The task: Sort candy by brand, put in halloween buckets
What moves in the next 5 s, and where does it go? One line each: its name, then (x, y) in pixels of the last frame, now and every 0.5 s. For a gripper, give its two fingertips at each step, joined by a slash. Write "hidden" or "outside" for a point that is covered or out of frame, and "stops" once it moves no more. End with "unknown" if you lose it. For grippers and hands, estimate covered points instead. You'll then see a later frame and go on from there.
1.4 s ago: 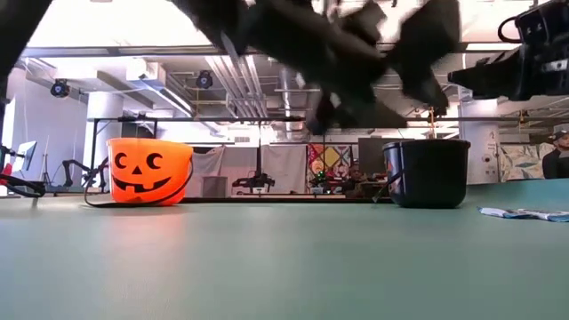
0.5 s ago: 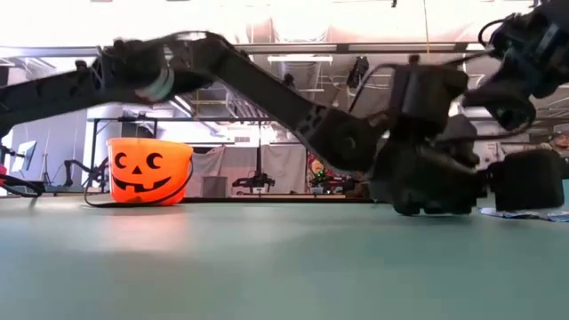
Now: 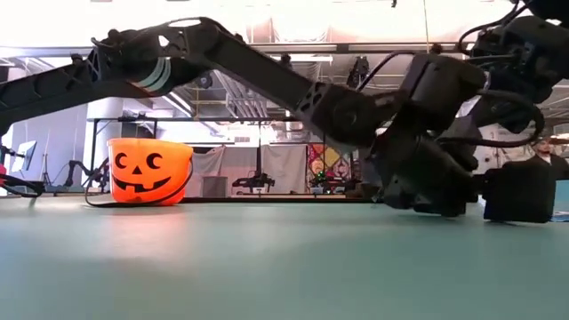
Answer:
silver and blue candy bar: hidden hidden hidden (240, 218) (267, 224) stops
silver and blue candy bar: (546, 215) (503, 215) (461, 216) (431, 217) (423, 219) (423, 219) (423, 219) (420, 219) (415, 218) (412, 218) (404, 218)
robot's left gripper: (465, 225)/(503, 231) (349, 198)/(374, 219) (250, 197)/(260, 228) (297, 185)/(324, 203) (413, 171)/(433, 184) (416, 186)/(409, 191) (439, 200)/(426, 207) (428, 234)/(406, 238) (427, 190)/(405, 190) (437, 215)/(409, 214) (418, 255)/(387, 243)
robot's right gripper: (467, 132)/(467, 132) (515, 168)/(515, 168) (547, 218)/(547, 218) (416, 170)/(416, 170) (524, 140)/(524, 140) outside (511, 129)/(511, 129) (466, 138)/(466, 138) (461, 143)/(461, 143) (466, 153)/(466, 153) (462, 153)/(462, 153)

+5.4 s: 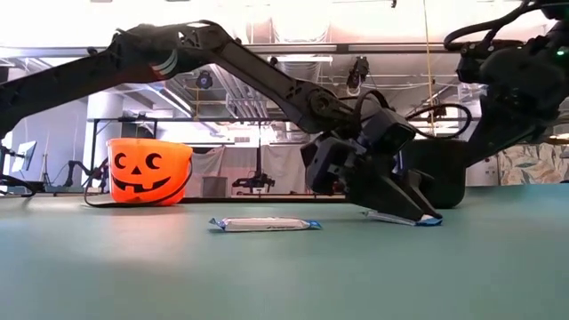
silver and blue candy bar: (403, 218) (401, 218) (399, 218) (393, 218) (382, 218) (382, 218) (387, 217) (389, 219) (417, 221) (422, 221) (422, 221)
robot's left gripper: (420, 270)/(406, 267) (436, 241)/(423, 239) (426, 229)/(412, 224) (405, 206)/(397, 195) (382, 135)/(372, 127) (389, 173)/(380, 170) (387, 217)/(364, 221) (365, 229)/(353, 221) (403, 225)/(400, 221) (396, 219)/(408, 219) (410, 198)/(436, 196)
robot's right gripper: (464, 157)/(464, 157) (454, 151)/(454, 151) (472, 151)/(472, 151) (491, 148)/(491, 148) (487, 144)/(487, 144) (483, 143)/(483, 143) (484, 143)/(484, 143) (482, 143)/(482, 143) (482, 143)/(482, 143) (482, 143)/(481, 143) (489, 146)/(489, 146)

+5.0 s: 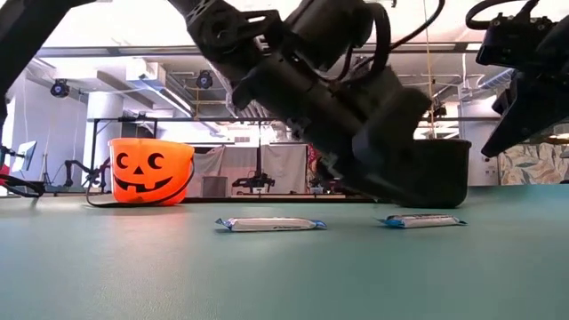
silver and blue candy bar: (422, 221) (434, 223) (434, 223) (417, 221) (365, 215) (280, 190) (196, 108) (166, 106) hidden hidden hidden
robot's left gripper: (410, 198)/(436, 196) (410, 195)/(438, 193) (421, 203)/(468, 201) (392, 254)/(418, 263) (357, 249)/(365, 250) (293, 175)/(299, 174) (207, 111)/(211, 109) (166, 127)/(172, 127) (158, 159)/(164, 160) (147, 137)/(162, 138) (236, 73)/(246, 58)
robot's right gripper: (489, 146)/(489, 146) (492, 150)/(492, 150) (499, 141)/(499, 141) (487, 118)/(487, 118) (417, 62)/(417, 62) (384, 22)/(384, 22) (359, 52)/(359, 53) (335, 42)/(335, 42) (351, 37)/(351, 37) (382, 0)/(382, 0) (397, 19)/(397, 19)

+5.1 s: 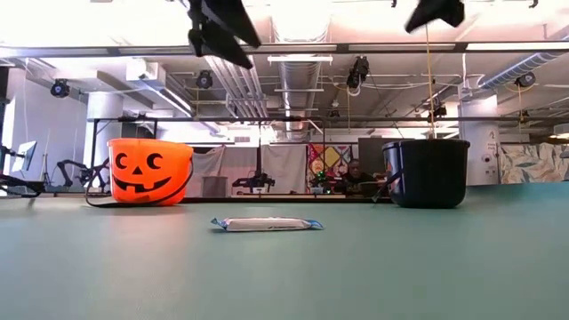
silver and blue candy bar: (267, 224) (267, 224) (269, 224) (282, 225) (295, 225) hidden hidden hidden hidden hidden hidden
robot's left gripper: (251, 67)/(259, 49) (240, 150)/(242, 132) (269, 226)/(282, 228) (281, 264)/(294, 278) (302, 267)/(311, 273) (268, 188)/(275, 191) (182, 112)/(190, 111) (164, 146)/(171, 147) (165, 167)/(174, 169) (165, 124)/(182, 126) (157, 75)/(162, 65)
robot's right gripper: (403, 26)/(403, 26) (420, 42)/(420, 42) (433, 65)/(433, 65) (434, 82)/(434, 82) (438, 81)/(438, 81) (433, 75)/(433, 75) (425, 71)/(425, 71) (421, 73)/(421, 73) (426, 63)/(426, 63) (427, 61)/(427, 61) (430, 72)/(430, 72)

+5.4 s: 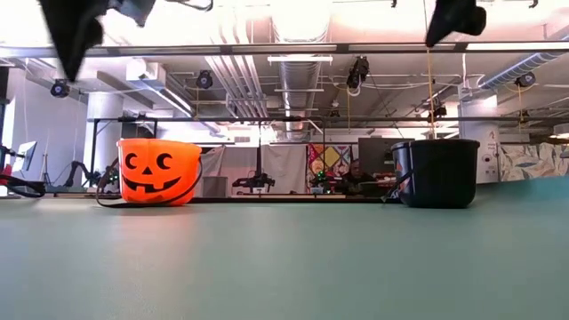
orange pumpkin bucket: (159, 172) (159, 172) (159, 172) (163, 172) (169, 172) (172, 172) stops
black halloween bucket: (436, 173) (436, 173) (436, 173) (439, 173) (445, 173) (448, 173) stops
robot's left gripper: (71, 82)/(68, 68) outside outside outside (14, 234)/(1, 238) (175, 73)/(173, 72) (173, 90)/(178, 91) (183, 156)/(189, 156) (178, 139)/(189, 139) (278, 76)/(287, 61) (255, 205)/(265, 202)
robot's right gripper: (430, 46)/(430, 46) (411, 31)/(411, 31) (432, 67)/(432, 67) (369, 58)/(370, 58) (357, 37)/(357, 37) outside outside outside outside outside outside

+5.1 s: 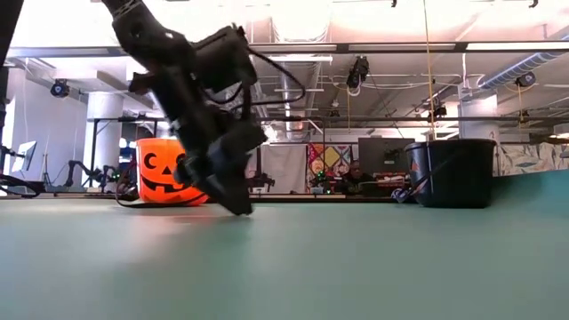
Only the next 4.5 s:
orange pumpkin bucket: (176, 172) (155, 172) stops
black halloween bucket: (451, 173) (431, 173) stops
robot's left gripper: (242, 214)/(250, 212) (132, 228)/(134, 229) (152, 66)/(143, 46) outside outside outside outside outside outside outside
robot's right gripper: outside outside outside outside outside outside outside outside outside outside/(387, 5)

